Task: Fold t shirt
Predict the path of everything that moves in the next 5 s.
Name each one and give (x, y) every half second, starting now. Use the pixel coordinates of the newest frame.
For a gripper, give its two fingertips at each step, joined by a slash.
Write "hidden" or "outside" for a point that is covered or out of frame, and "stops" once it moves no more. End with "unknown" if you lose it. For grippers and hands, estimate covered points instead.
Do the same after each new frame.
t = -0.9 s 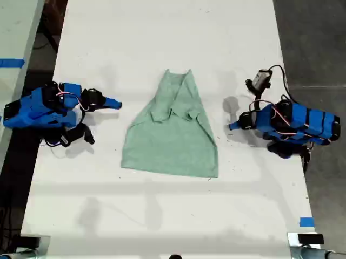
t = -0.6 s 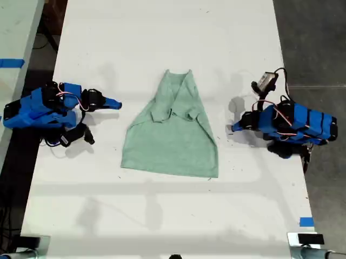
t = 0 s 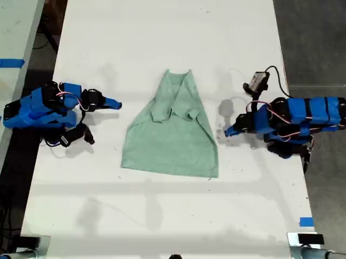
robot's right gripper: (229, 134)/(231, 134) (216, 145)/(222, 145) (212, 147)/(214, 147) (201, 144)/(202, 143) (184, 147)/(185, 146) (176, 148)/(187, 146) (202, 136)/(203, 136) (186, 140)/(186, 140) (184, 141)/(197, 138) (224, 130)/(227, 130) (232, 134)/(233, 134)

